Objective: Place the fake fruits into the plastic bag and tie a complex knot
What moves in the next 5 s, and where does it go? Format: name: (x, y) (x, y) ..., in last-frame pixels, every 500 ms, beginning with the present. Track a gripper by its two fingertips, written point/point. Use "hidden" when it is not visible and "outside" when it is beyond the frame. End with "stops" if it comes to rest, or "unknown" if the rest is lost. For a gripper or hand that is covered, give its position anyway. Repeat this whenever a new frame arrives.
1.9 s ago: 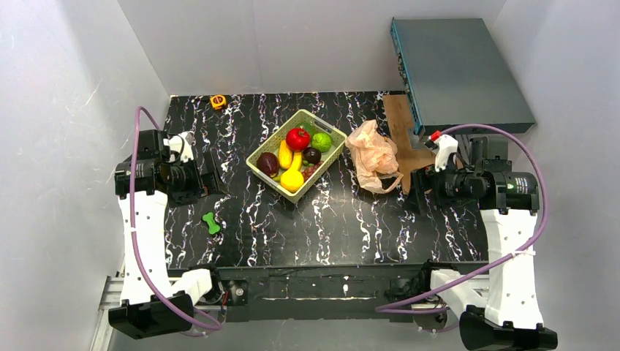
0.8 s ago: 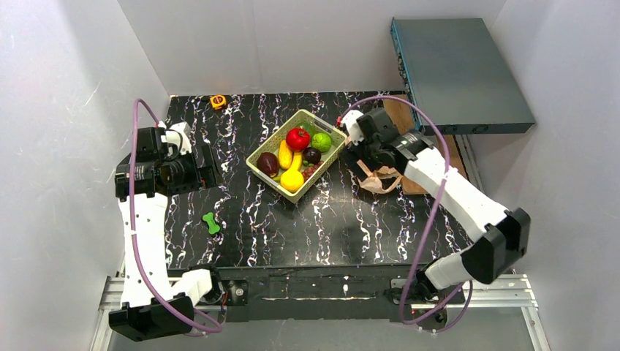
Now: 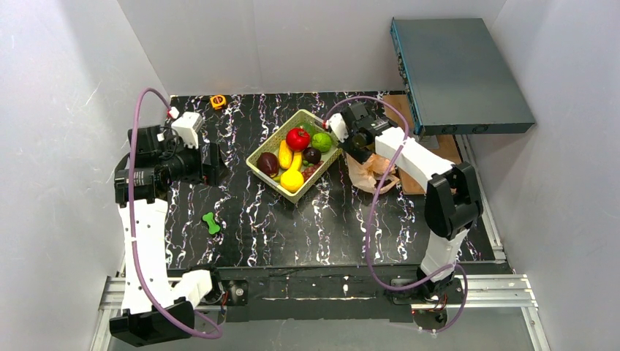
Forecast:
peach plastic bag: (372, 162) (326, 163) (317, 174) (321, 167) (325, 168) (328, 182) (311, 189) (298, 190) (296, 238) (296, 258) (298, 262)
robot's left gripper: (202, 165)/(229, 171) (245, 158)/(262, 178) (295, 161)/(299, 192) (275, 172)/(275, 172) (268, 167)/(268, 167) (265, 139)/(275, 172) (298, 181)/(298, 181) (267, 156)/(267, 156) (272, 230)/(272, 230) (259, 270)/(255, 277) (260, 270)/(256, 277)
robot's right gripper: (360, 158)/(361, 157) (341, 134)/(341, 134) (329, 184)/(329, 184) (366, 168)/(366, 168) (365, 161)/(365, 161) (366, 171)/(366, 171) (358, 173)/(358, 173) (357, 192)/(368, 158) (342, 193)/(351, 164) (328, 222)/(332, 196) (301, 239)/(304, 219)

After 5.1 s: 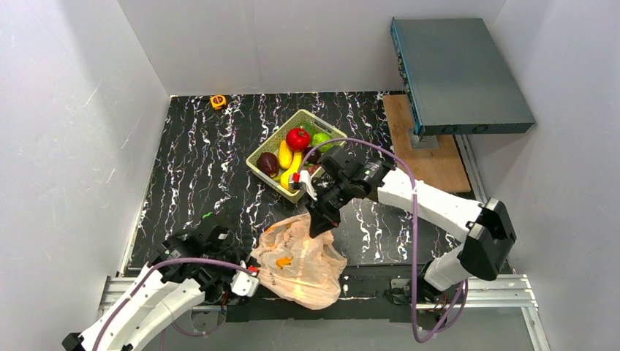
peach plastic bag: (299, 261) (314, 218) (312, 188) (307, 186) (304, 194) (300, 197) (293, 197) (302, 214) (317, 217) (319, 204) (313, 197)
robot's left gripper: (262, 268)/(258, 275) (261, 238)/(259, 253) (276, 171)/(287, 205) (306, 172)/(306, 172) (288, 194)/(288, 194) (282, 183)/(282, 183) (258, 183)/(258, 183) (283, 185)/(283, 185) (292, 187)/(292, 187) (252, 191)/(261, 219) (251, 179)/(267, 188)
robot's right gripper: (310, 236)/(310, 236) (335, 183)/(335, 183) (329, 166)/(329, 166) (309, 165)/(311, 161) (327, 168)/(342, 141) (338, 160)/(338, 160) (350, 169)/(366, 151) (323, 191)/(325, 152) (292, 170)/(292, 170) (326, 157)/(326, 157) (326, 153)/(326, 153)

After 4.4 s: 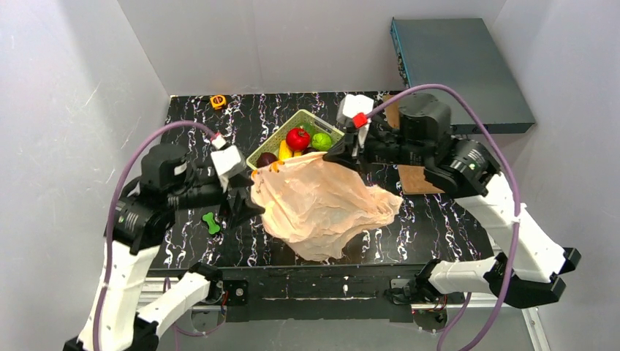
peach plastic bag: (320, 205) (314, 198) (308, 192) (299, 192) (276, 187) (268, 187) (292, 196) (316, 180) (323, 183) (321, 184) (328, 187)
robot's left gripper: (256, 183)/(266, 207) (257, 184)/(269, 204) (256, 187)/(270, 185) (249, 173)/(249, 173) (238, 156)/(238, 156) (259, 160)/(259, 160) (276, 163)/(276, 163) (278, 159)/(278, 159) (237, 179)/(250, 203) (259, 185)/(264, 210) (285, 192)/(287, 211)
robot's right gripper: (322, 157)/(322, 157) (326, 157)/(326, 157) (324, 148)/(324, 148) (353, 145)/(353, 145) (347, 162)/(363, 133) (285, 168)/(291, 131) (272, 181)/(273, 144) (276, 175)/(276, 173) (312, 142)/(312, 142) (324, 164)/(324, 164) (319, 172)/(319, 172)

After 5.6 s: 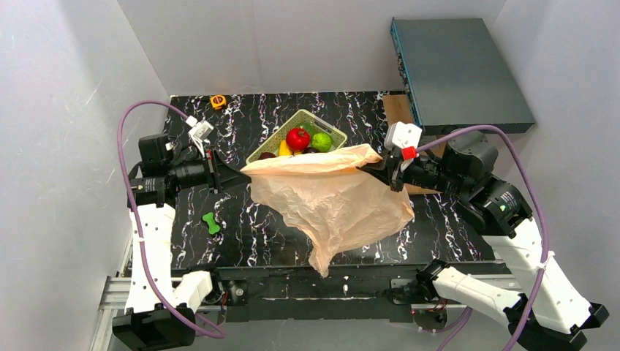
peach plastic bag: (332, 199) (300, 192) (277, 201) (284, 212) (291, 217) (299, 210) (301, 206) (308, 189) (306, 185) (307, 189) (312, 200)
robot's left gripper: (250, 178)/(250, 178) (250, 163)/(250, 163) (274, 170)/(274, 170) (265, 154)/(274, 163) (257, 165)/(263, 164) (283, 184)/(282, 187) (305, 143)/(305, 143) (327, 142)/(327, 142) (321, 143)/(330, 142) (300, 176)/(301, 177) (278, 203)/(282, 207)
robot's right gripper: (357, 164)/(357, 164) (348, 179)/(363, 150) (298, 178)/(303, 143) (308, 181)/(308, 181) (318, 179)/(318, 179) (321, 175)/(321, 175) (330, 178)/(345, 152) (320, 159)/(342, 138) (334, 156)/(334, 156) (336, 159)/(336, 159) (370, 164)/(370, 164)

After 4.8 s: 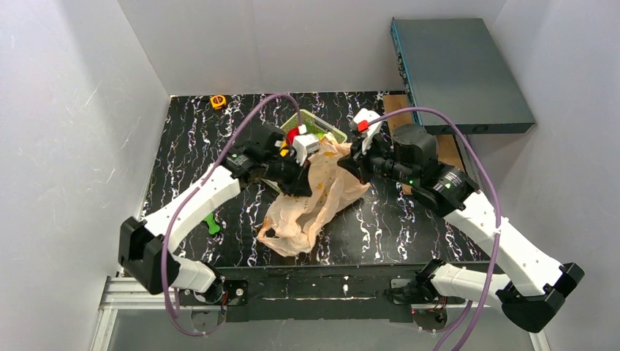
peach plastic bag: (313, 199) (310, 203) (308, 206) (311, 210) (323, 215) (323, 213) (325, 213) (337, 215) (339, 216) (328, 210) (313, 202)
light green basket: (296, 155) (296, 155) (296, 155) (296, 155) (296, 155) (296, 155) (296, 155) (296, 155) (281, 160) (255, 168) (242, 172)
red tomato: (297, 139) (297, 139) (297, 139) (297, 139) (297, 139) hidden (297, 139) (297, 139) (282, 144) (257, 152) (245, 156)
bright green lime: (322, 142) (322, 142) (322, 142) (322, 142) (322, 142) (322, 142) (322, 142) (322, 142) (306, 146) (281, 152) (270, 155)
dark red apple: hidden (268, 164) hidden hidden hidden hidden hidden (268, 164) (254, 171) (228, 182) (216, 186)
round yellow lemon: hidden hidden hidden (292, 180) hidden hidden (292, 180) (292, 180) (278, 186) (253, 195) (241, 200)
yellow banana: hidden (294, 166) (294, 166) (294, 166) hidden hidden (294, 166) (294, 166) (279, 172) (254, 181) (242, 185)
oblong yellow mango: (285, 154) (285, 154) hidden hidden hidden hidden (285, 154) (285, 154) (270, 160) (245, 170) (233, 175)
dark purple plum: hidden (312, 155) (312, 155) (312, 155) hidden hidden (312, 155) (312, 155) (297, 160) (271, 168) (259, 172)
dark green avocado: (304, 132) (304, 132) (304, 132) (304, 132) (304, 132) hidden (304, 132) (304, 132) (289, 136) (263, 144) (252, 147)
red grape bunch: hidden (308, 172) (308, 172) (308, 172) hidden hidden (308, 172) (308, 172) hidden hidden (254, 191)
robot's left gripper: (312, 193)/(312, 193) (265, 195)/(277, 216) (300, 174)/(306, 201) (316, 177)/(318, 197) (334, 180)/(334, 180) (338, 182)/(338, 182) (336, 159)/(338, 177) (283, 145)/(294, 171) (274, 158)/(285, 168) (239, 175)/(249, 181) (210, 171)/(230, 181)
robot's right gripper: (339, 161)/(339, 161) (376, 179)/(376, 179) (365, 186)/(365, 186) (364, 190)/(365, 188) (362, 180)/(380, 152) (346, 192)/(361, 162) (359, 177)/(359, 177) (375, 173)/(375, 173) (386, 189)/(386, 189) (381, 185)/(381, 185) (369, 175)/(369, 175)

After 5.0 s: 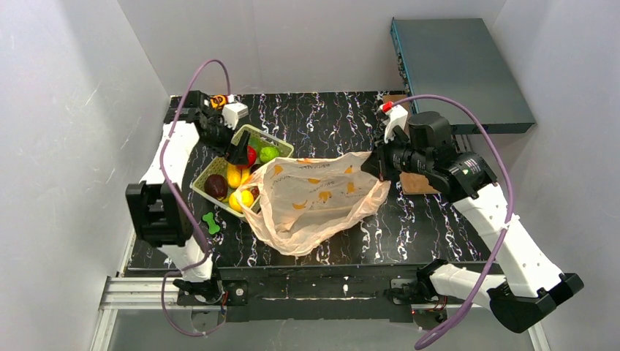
peach plastic bag: (312, 202) (308, 204) (306, 199) (309, 197) (296, 202) (297, 202) (302, 203) (306, 213) (307, 222) stops
red tomato: (245, 156) (252, 153) (250, 153) (250, 149) (272, 147) (281, 202) (289, 223) (295, 225) stops
round yellow lemon: (241, 200) (244, 198) (240, 197) (239, 197) (240, 197) hidden (240, 197) (240, 197) (240, 197) (240, 197) (237, 182)
robot's left gripper: (232, 151)/(249, 163) (239, 154)/(254, 168) (245, 146)/(260, 160) (246, 143)/(259, 154) (271, 131)/(277, 160) (288, 209)/(284, 232) (297, 200)/(293, 228) (255, 119)/(272, 140) (223, 187)/(239, 196) (235, 194)/(249, 203) (235, 178)/(245, 185)
robot's right gripper: (362, 166)/(362, 166) (355, 170)/(355, 170) (354, 173)/(354, 173) (353, 179)/(353, 179) (344, 177)/(344, 177) (343, 177)/(343, 177) (351, 184)/(351, 184) (356, 188)/(356, 188) (359, 189)/(359, 189) stops

